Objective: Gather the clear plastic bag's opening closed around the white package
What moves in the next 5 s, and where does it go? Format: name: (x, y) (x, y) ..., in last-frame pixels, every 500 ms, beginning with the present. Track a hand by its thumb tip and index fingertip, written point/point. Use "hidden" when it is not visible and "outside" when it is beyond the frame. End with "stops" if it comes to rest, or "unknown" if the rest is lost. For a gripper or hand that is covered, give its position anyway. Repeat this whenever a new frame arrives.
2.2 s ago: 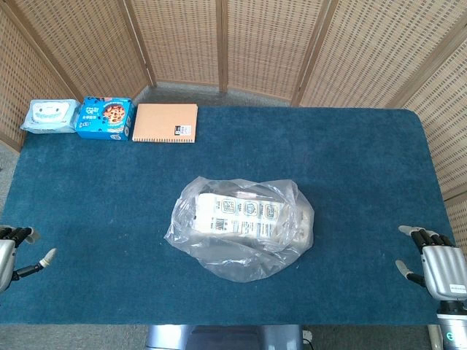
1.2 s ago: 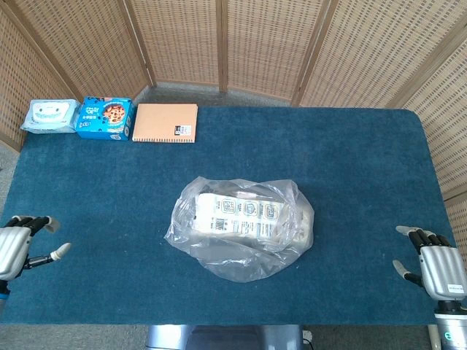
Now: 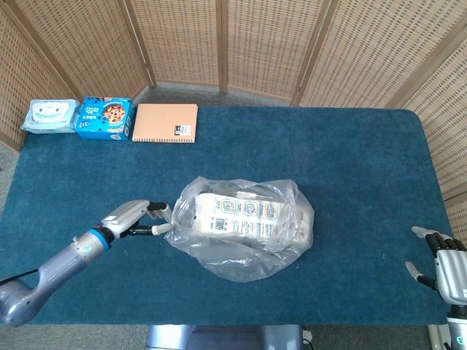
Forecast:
clear plastic bag: (242, 227) (248, 225) (256, 223) stops
white package: (250, 218) (258, 219) (267, 220) stops
left robot hand: (172, 226)/(170, 217) (209, 222)/(205, 210) (213, 213)/(211, 207) (198, 212)/(198, 206) (205, 209)/(203, 202) (227, 202)/(221, 193) (232, 189)/(229, 182) (219, 187)/(218, 186) (200, 186)/(201, 197) (195, 168)/(202, 186) (202, 162)/(212, 185)
right robot hand: (407, 263)/(412, 228) (412, 265)/(420, 230) (412, 265)/(419, 231) (409, 264)/(417, 230) (411, 265)/(419, 231) (415, 266)/(424, 232) stops

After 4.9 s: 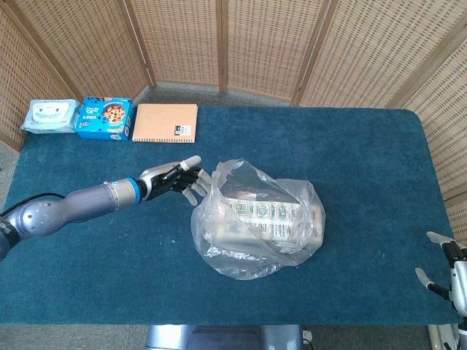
left robot hand: (200, 158)/(212, 182) (211, 179)/(212, 197) (190, 179)/(192, 197) (195, 182)/(196, 198) (211, 186)/(208, 201) (218, 184)/(214, 199) (216, 175)/(214, 193) (218, 172)/(217, 191) (220, 171)/(222, 194) (224, 172)/(233, 198) (225, 167)/(241, 191)
right robot hand: (417, 268)/(427, 233) (418, 270)/(428, 234) (417, 269)/(427, 233) (418, 270)/(430, 234) (422, 272)/(435, 236) (424, 273)/(438, 237) (424, 273)/(438, 237) (425, 274)/(439, 237) (426, 276)/(440, 239) (428, 277)/(442, 240) (428, 278)/(444, 241)

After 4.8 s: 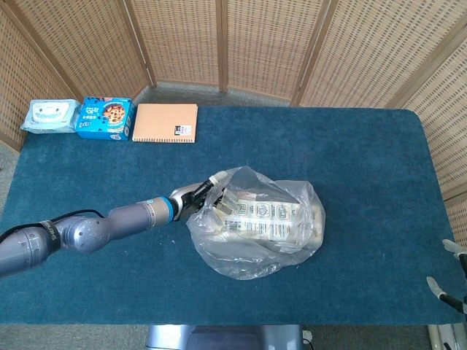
clear plastic bag: (255, 222) (255, 220) (252, 218) (248, 216) (249, 215) (252, 216) (254, 217) (255, 215) (253, 212) stops
white package: (267, 220) (267, 220) (266, 221) (263, 221) (262, 221) (262, 222) (262, 222) (262, 222) (259, 222) stops
left robot hand: (226, 173)/(238, 198) (223, 158)/(244, 182) (207, 149)/(227, 170) (197, 144)/(218, 165) (202, 139)/(223, 162) (219, 146)/(236, 170) (232, 155)/(248, 179) (222, 143)/(244, 168) (210, 134)/(237, 158) (206, 136)/(234, 161) (201, 135)/(230, 159)
right robot hand: (428, 278)/(443, 241) (429, 279)/(444, 241) (423, 273)/(438, 237) (391, 253)/(402, 214) (355, 239)/(363, 201) (324, 233)/(331, 194) (310, 231)/(315, 192) (308, 230)/(313, 191) (305, 229)/(311, 188) (303, 224)/(310, 180) (301, 213)/(311, 167)

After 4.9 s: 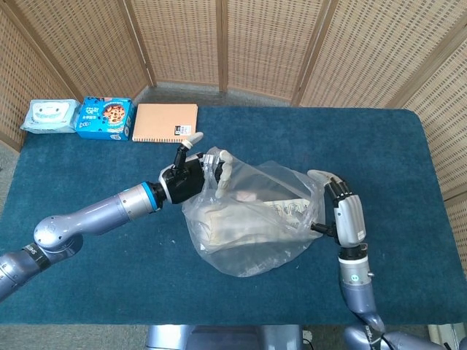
left robot hand: (202, 135)/(231, 159) (199, 137)/(227, 161) (197, 138)/(224, 162) (205, 139)/(231, 163) (225, 149)/(248, 174) (236, 156)/(256, 180) (242, 158)/(262, 182) (248, 159)/(269, 183) (258, 165)/(279, 187) (268, 170)/(285, 188) (271, 173)/(286, 187)
right robot hand: (298, 217)/(308, 172) (310, 197)/(324, 149) (320, 181)/(337, 129) (323, 178)/(341, 124) (316, 174)/(336, 123) (306, 171)/(326, 121) (298, 171)/(316, 120) (290, 171)/(306, 120) (279, 170)/(294, 118) (271, 168)/(285, 117) (269, 165)/(282, 114)

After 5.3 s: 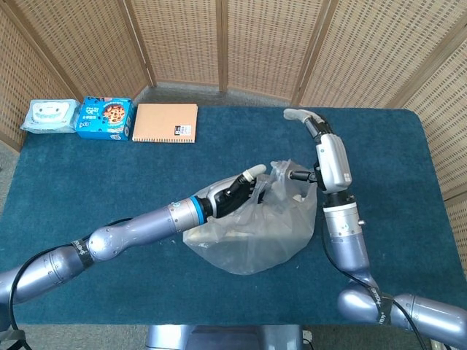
clear plastic bag: (252, 219) (251, 216) (249, 215) (245, 209) (241, 201) (242, 201) (246, 204) (250, 204) (252, 203) (255, 202) (250, 197)
white package: (252, 217) (251, 217) (250, 216) (247, 213) (244, 207) (245, 208) (249, 211) (251, 214) (253, 214) (254, 214) (250, 208)
left robot hand: (265, 168)/(281, 182) (256, 157)/(272, 176) (248, 154)/(266, 171) (235, 143)/(256, 161) (224, 130)/(248, 148) (222, 128)/(249, 147) (227, 132)/(255, 150) (238, 138)/(268, 153) (241, 140)/(271, 150) (254, 141)/(282, 152) (250, 130)/(273, 145)
right robot hand: (271, 163)/(284, 114) (281, 166)/(294, 116) (295, 165)/(310, 116) (328, 164)/(347, 116) (344, 173)/(365, 127) (351, 181)/(371, 136) (357, 187)/(377, 141) (361, 187)/(382, 142) (365, 188)/(386, 143) (368, 189)/(390, 144) (371, 189)/(394, 144)

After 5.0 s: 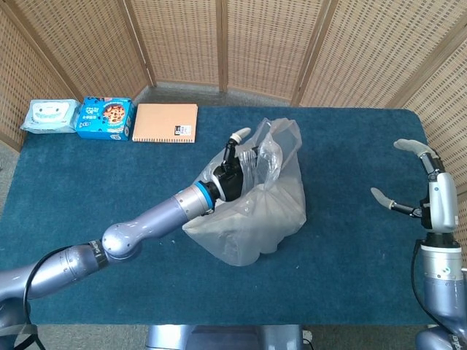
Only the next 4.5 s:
clear plastic bag: (250, 197) (247, 188) (244, 199) (244, 210) (245, 212) (245, 213) (252, 217) (250, 212) (248, 199) (248, 182)
white package: (250, 208) (248, 203) (247, 208) (246, 216) (246, 218) (245, 218) (250, 220) (249, 217) (249, 208) (250, 193)
left robot hand: (250, 130)/(273, 145) (221, 114)/(250, 136) (225, 123)/(251, 145) (234, 142)/(257, 164) (249, 159)/(270, 179) (275, 168)/(298, 190) (289, 157)/(322, 181) (273, 140)/(301, 157) (250, 124)/(270, 138) (231, 106)/(246, 124)
right robot hand: (371, 189)/(394, 144) (370, 188)/(393, 143) (372, 190)/(394, 145) (373, 190)/(396, 146) (375, 191)/(397, 147) (378, 192)/(401, 147) (381, 191)/(405, 147) (381, 192)/(404, 148) (377, 201)/(396, 159) (371, 223)/(377, 186)

